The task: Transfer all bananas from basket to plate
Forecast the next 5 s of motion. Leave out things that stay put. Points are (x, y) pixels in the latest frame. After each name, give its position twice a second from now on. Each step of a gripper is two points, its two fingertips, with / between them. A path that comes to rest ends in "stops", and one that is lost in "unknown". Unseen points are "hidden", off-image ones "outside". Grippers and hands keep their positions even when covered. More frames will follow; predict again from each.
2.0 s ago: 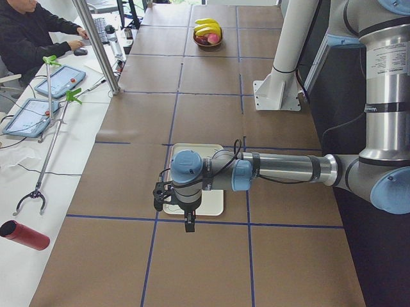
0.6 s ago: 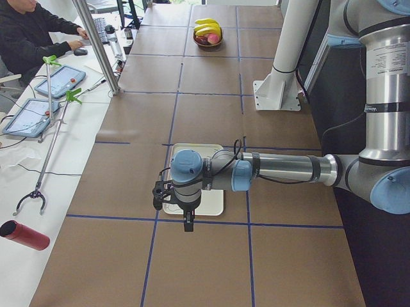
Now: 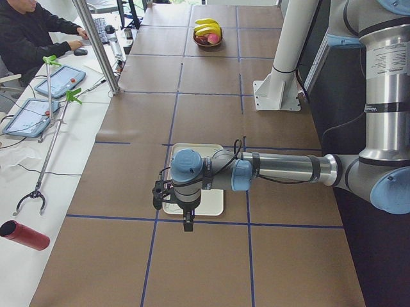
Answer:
bright yellow banana: (207, 22) (207, 22) (207, 22) (207, 22) (207, 22) (207, 22) (205, 16) (200, 13) (195, 12) (192, 16) (199, 32)
robot's left gripper: (190, 226)/(191, 203) (190, 227)/(191, 203) (190, 227)/(191, 203) (190, 228)/(191, 204) (190, 228)/(191, 204) (190, 228)/(191, 204) (190, 227)/(191, 204) (190, 227)/(191, 203) (184, 217)/(187, 194) (167, 175)/(172, 155) (170, 112)/(172, 95)
robot's right gripper: (205, 1)/outside (213, 6)/(212, 2) (215, 16)/(215, 11) (215, 20)/(215, 15) (214, 23)/(214, 18) (215, 23)/(214, 20) (212, 18)/(212, 16) (211, 6)/(211, 5) outside (196, 18)/(196, 17) (202, 35)/(201, 35)

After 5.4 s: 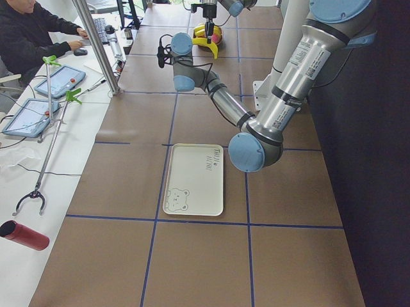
bright yellow banana: (205, 45) (206, 47) (207, 49) (202, 59) (196, 69) (191, 78) (191, 126) (190, 161) (190, 181) (189, 197) (189, 198)
robot's left gripper: (182, 76)/(182, 59) (194, 60)/(193, 43) (202, 54)/(202, 37) (203, 50)/(203, 43) (202, 55)/(202, 49) (185, 79)/(185, 73) (180, 126)/(178, 120) (189, 174)/(188, 168) (184, 192)/(183, 187) (182, 194)/(180, 184) (181, 179)/(179, 162)
robot's right gripper: (210, 44)/(209, 44) (215, 49)/(213, 49) (216, 50)/(214, 50) (217, 49)/(215, 49) (219, 45)/(215, 46) (218, 39)/(215, 41) (216, 35)/(213, 36) (212, 34)/(210, 35) (211, 35)/(209, 35) (210, 34)/(208, 35) (205, 30)/(206, 29)

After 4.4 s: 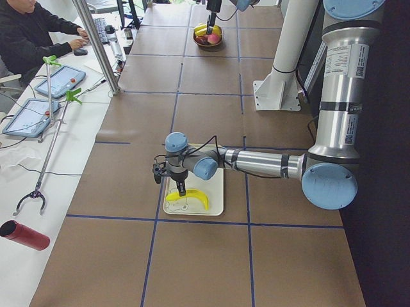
darker yellow banana: (207, 28) (207, 28) (207, 28) (207, 28) (207, 28) (207, 28) (207, 28) (206, 27) (206, 26) (205, 22) (203, 16)
robot's left gripper: (183, 195)/(181, 186) (181, 185)/(179, 169) (184, 158)/(181, 142) (182, 148)/(181, 133) (181, 144)/(180, 129) stops
robot's right gripper: (210, 35)/(209, 35) (206, 32)/(205, 30) (210, 26)/(210, 22) (214, 25)/(215, 19) (215, 28)/(216, 22) (216, 30)/(217, 24) (216, 31)/(217, 27) (215, 32)/(216, 28) (215, 31)/(215, 28) (212, 21)/(213, 19) (209, 15)/(209, 14)

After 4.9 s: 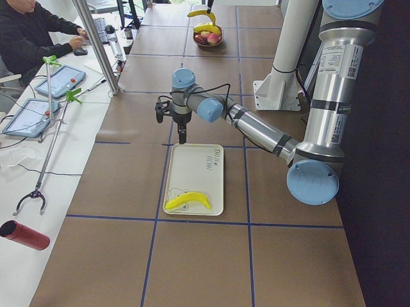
darker yellow banana: (203, 15) (206, 27) (208, 40) (210, 51) (212, 52) (213, 54) (213, 55) (210, 60) (193, 84) (189, 118) (187, 154)
robot's left gripper: (182, 143)/(181, 128) (189, 115)/(187, 100) (193, 87)/(190, 70) (195, 70)/(191, 53) (204, 61)/(200, 44) (210, 60)/(207, 43) (211, 56)/(209, 50) (207, 57)/(206, 52) (189, 84)/(187, 79) (182, 129)/(180, 124) (182, 167)/(181, 162)
robot's right gripper: (210, 14)/(210, 13) (204, 27)/(204, 26) (207, 39)/(207, 39) (218, 49)/(217, 50) (222, 52)/(221, 53) (222, 52)/(221, 53) (222, 52)/(221, 53) (223, 47)/(221, 50) (225, 39)/(223, 43) (224, 37)/(222, 40) (222, 38)/(220, 40)

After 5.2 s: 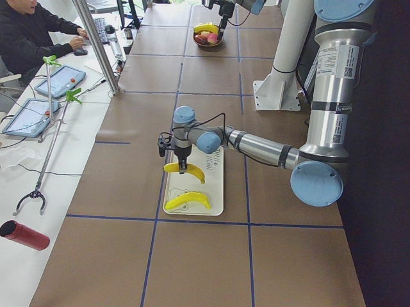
darker yellow banana: (186, 170) (188, 179) (189, 182) (189, 185) stops
robot's left gripper: (182, 173)/(182, 168) (185, 182)/(184, 177) (185, 183)/(183, 170) (182, 168)/(181, 153) (179, 148)/(180, 134) (177, 136)/(179, 122) (179, 134)/(181, 119) (180, 130)/(181, 115) (184, 128)/(184, 113) stops
robot's right gripper: (221, 38)/(219, 41) (220, 39)/(218, 41) (219, 39)/(217, 41) (210, 38)/(210, 37) (206, 31)/(207, 28) (210, 22)/(211, 19) (214, 20)/(215, 17) (213, 24)/(214, 20) (212, 26)/(214, 21) (211, 27)/(213, 22) (211, 29)/(213, 25)

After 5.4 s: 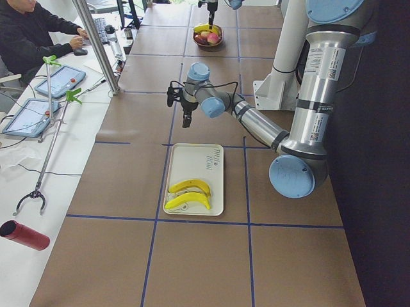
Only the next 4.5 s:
yellow banana: (207, 29) (207, 23) (204, 19) (197, 21) (202, 41) (207, 59) (209, 60) (211, 61) stops
robot's left gripper: (185, 127)/(185, 112) (185, 127)/(185, 112) (187, 126)/(187, 111) (188, 122)/(188, 107) (192, 101)/(190, 85) (196, 79)/(193, 63) (200, 69)/(197, 53) (206, 67)/(203, 51) (207, 65)/(205, 53) (205, 63)/(204, 57)
robot's right gripper: (212, 29)/(213, 26) (211, 24)/(212, 22) (211, 16)/(211, 15) (203, 19)/(204, 18) (203, 41)/(203, 41) (216, 57)/(215, 58) (220, 60)/(219, 61) stops

